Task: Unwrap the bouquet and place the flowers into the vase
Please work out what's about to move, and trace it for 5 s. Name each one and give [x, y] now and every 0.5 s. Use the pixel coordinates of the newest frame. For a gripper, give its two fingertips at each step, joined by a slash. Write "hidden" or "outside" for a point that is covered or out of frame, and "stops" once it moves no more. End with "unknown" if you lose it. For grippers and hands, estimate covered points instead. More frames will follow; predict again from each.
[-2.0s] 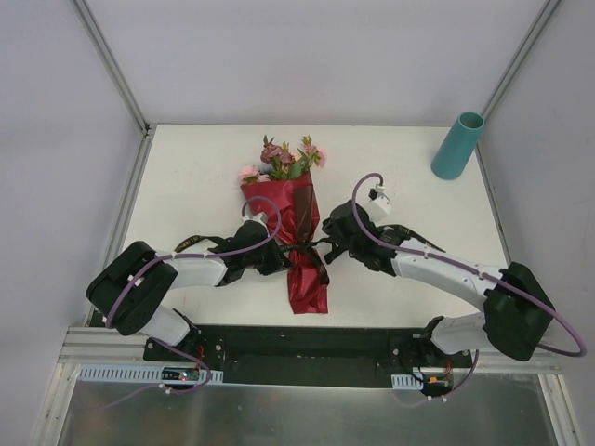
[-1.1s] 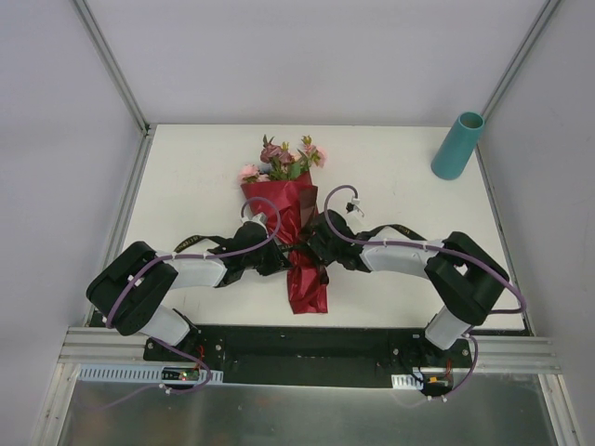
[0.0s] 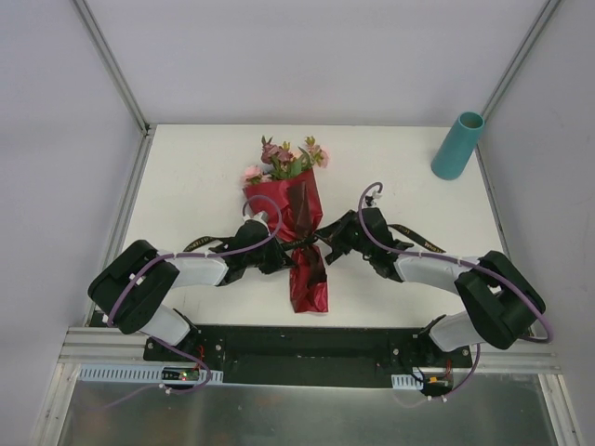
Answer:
mauve rose stem: [286, 200] [289, 199] [289, 199] [289, 199] [289, 199] [289, 199] [289, 199] [289, 199] [288, 199] [291, 199] [298, 198]
robot's right gripper: [316, 232]/[317, 232] [303, 229]/[305, 231] [315, 218]/[315, 218] [304, 233]/[311, 239] [308, 237]/[314, 244] [309, 240]/[312, 243] [325, 230]/[325, 230] [321, 229]/[327, 236] [315, 242]/[321, 249] [331, 231]/[331, 231] [341, 220]/[341, 220]

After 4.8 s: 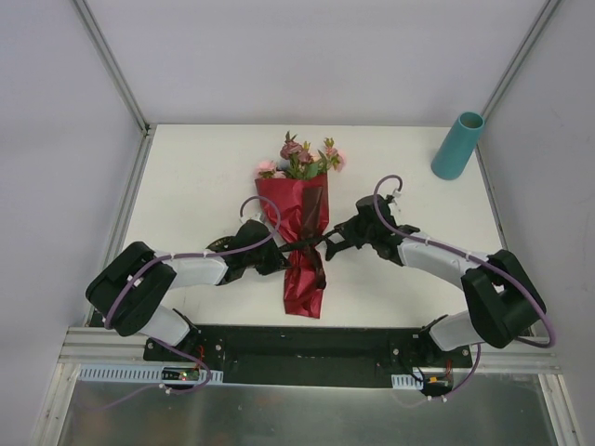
black printed ribbon: [318, 240] [325, 228] [333, 208] [393, 154] [390, 170] [385, 189] [383, 197] [383, 197] [384, 199] [404, 221] [415, 233]
robot's left gripper: [289, 264]/[289, 264] [286, 264]/[286, 264] [278, 263]/[278, 263] [272, 262]/[272, 262] [273, 262]/[273, 262] [282, 259]/[287, 257] [279, 233]/[296, 230] [266, 238]/[285, 236] [264, 243]/[283, 241] [263, 244]/[282, 242] [270, 236]/[291, 236]
robot's right gripper: [338, 227]/[338, 227] [353, 195]/[353, 195] [392, 146]/[392, 146] [460, 64]/[460, 64] [419, 134]/[419, 134] [402, 205]/[409, 213] [386, 209]/[394, 221] [365, 179]/[370, 188] [360, 179]/[363, 186] [428, 234]/[430, 240] [460, 252]/[461, 259]

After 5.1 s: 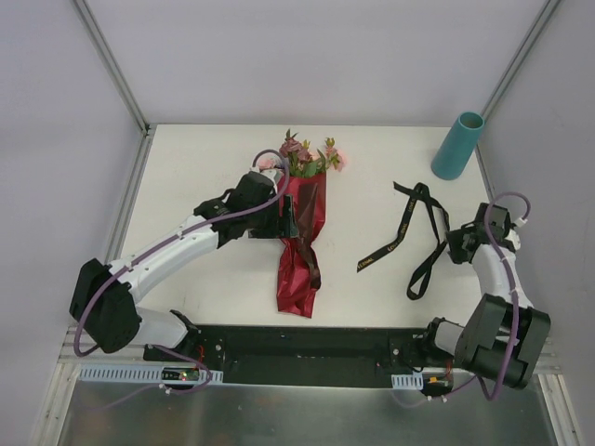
black printed ribbon: [416, 233] [416, 233] [416, 233] [421, 237] [432, 245] stops
red and maroon wrapping paper: [296, 237] [296, 237] [296, 237] [296, 237] [296, 237] [294, 238] [279, 241] [271, 243] [265, 243] [260, 250] [257, 236]
mauve rose stem: [297, 196] [297, 196] [297, 196] [297, 196] [297, 196] [297, 196] [294, 196] [294, 196] [294, 196] [294, 196] [291, 182]
peach rose stem: [306, 210] [306, 210] [306, 210] [306, 210] [306, 210] [306, 210] [303, 210] [303, 210] [303, 210] [303, 210] [299, 197]
pink two-bloom flower stem: [280, 214] [280, 214] [280, 214] [280, 214] [280, 214] [280, 214] [275, 215] [275, 215] [275, 215] [275, 215] [272, 202]
pale blue flower stem: [294, 210] [294, 210] [294, 210] [294, 210] [294, 210] [294, 210] [292, 210] [292, 210] [292, 210] [292, 210] [290, 197]
pink flower stem with bud: [318, 203] [318, 203] [318, 203] [318, 203] [318, 203] [318, 203] [315, 203] [315, 203] [315, 203] [315, 203] [311, 190]
robot's left gripper: [275, 232]/[297, 232] [288, 221]/[311, 224] [288, 223]/[310, 226] [294, 223]/[308, 225] [303, 221]/[303, 221] [287, 218]/[287, 218] [225, 234]/[225, 234] [201, 247]/[204, 246] [197, 221]/[221, 210] [226, 250]/[246, 241] [220, 245]/[240, 234]
robot's right gripper: [448, 240]/[450, 250] [400, 236]/[407, 250] [396, 232]/[403, 245] [422, 242]/[422, 242] [453, 242]/[458, 252] [410, 219]/[419, 233] [343, 234]/[353, 243] [307, 225]/[318, 234] [301, 217]/[313, 225] [304, 225]/[304, 225] [301, 203]/[301, 203]

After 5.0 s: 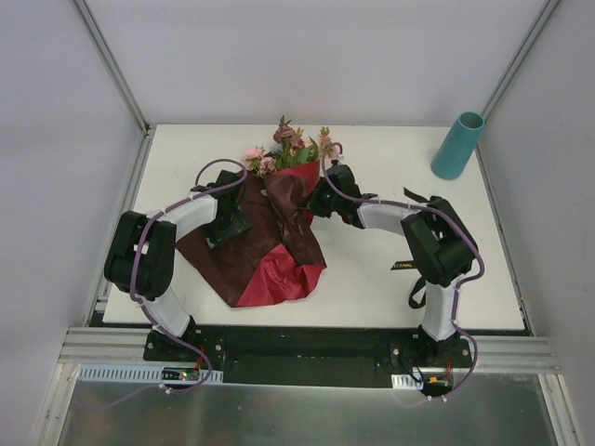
red and maroon wrapping paper: [258, 237] [266, 228] [282, 227] [287, 227] [284, 226] [281, 226] [286, 228] [288, 232] [290, 242] stops
robot's left gripper: [221, 246]/[241, 236] [216, 240]/[235, 229] [213, 240]/[232, 228] [210, 239]/[229, 226] [216, 225]/[236, 210] [228, 248]/[248, 234] [227, 248]/[247, 234] [227, 248]/[247, 234] [227, 247]/[247, 234] [230, 231]/[249, 218] [222, 231]/[249, 223]
robot's right gripper: [301, 206]/[301, 206] [332, 203]/[332, 203] [380, 225]/[380, 225] [393, 236]/[394, 237] [377, 220]/[382, 226] [319, 239]/[327, 243] [383, 208]/[391, 215] [296, 255]/[301, 256] [304, 303]/[308, 303] [313, 294]/[318, 295] [296, 222]/[303, 223]

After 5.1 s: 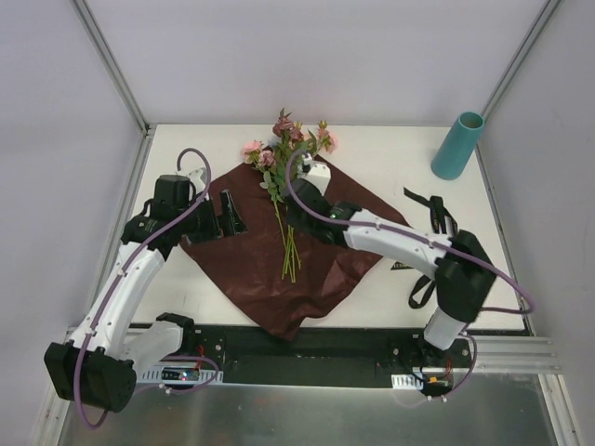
mauve rose stem: [289, 175] [289, 175] [289, 175] [289, 175] [289, 175] [289, 175] [290, 175] [290, 175] [293, 173] [283, 146] [279, 159]
peach rose stem: [296, 190] [296, 190] [296, 190] [296, 190] [296, 190] [296, 190] [296, 190] [296, 190] [296, 190] [285, 178] [280, 184]
robot's left gripper: [218, 234]/[246, 227] [203, 233]/[233, 227] stops
robot's right gripper: [290, 212]/[297, 213] [284, 203]/[290, 203] [287, 202]/[293, 202] [287, 201]/[292, 201] [285, 200]/[291, 200] [283, 196]/[289, 196] [288, 200]/[291, 200] [288, 201]/[293, 201] [291, 200]/[291, 200] [278, 175]/[278, 175] [272, 184]/[273, 184]

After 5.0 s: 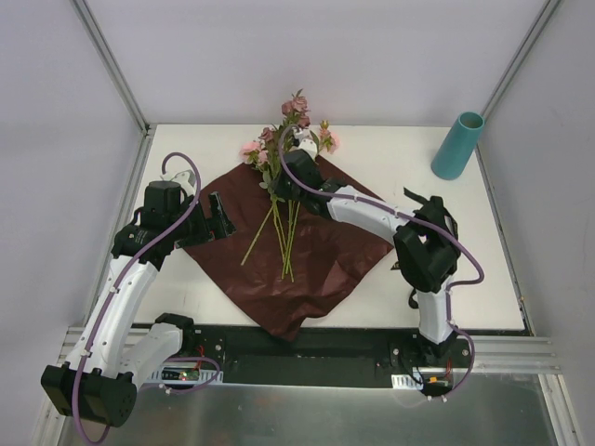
mauve rose stem: [280, 160] [272, 148] [272, 143] [275, 154] [278, 165] [311, 103] [415, 57] [471, 24] [479, 42] [486, 60] [493, 79]
peach rose stem: [281, 184] [270, 177] [266, 191] [268, 203] [266, 225] stops
robot's left gripper: [204, 235]/[234, 227] [237, 240]/[253, 234] [250, 240]/[262, 232] [253, 236]/[266, 223] [254, 243]/[266, 230] [243, 223]/[262, 214] [226, 229]/[252, 223] [219, 230]/[246, 224] [217, 232]/[245, 226] [216, 232]/[244, 226] [212, 229]/[241, 224]
robot's right gripper: [273, 184]/[273, 184] [262, 173]/[262, 173] [262, 172]/[262, 172] [262, 182]/[264, 182] [267, 188]/[268, 188] [301, 140]/[301, 140] [403, 80]/[403, 80] [467, 28]/[468, 28] [481, 34]/[482, 34] [473, 72]/[478, 73] [475, 79]/[502, 90]

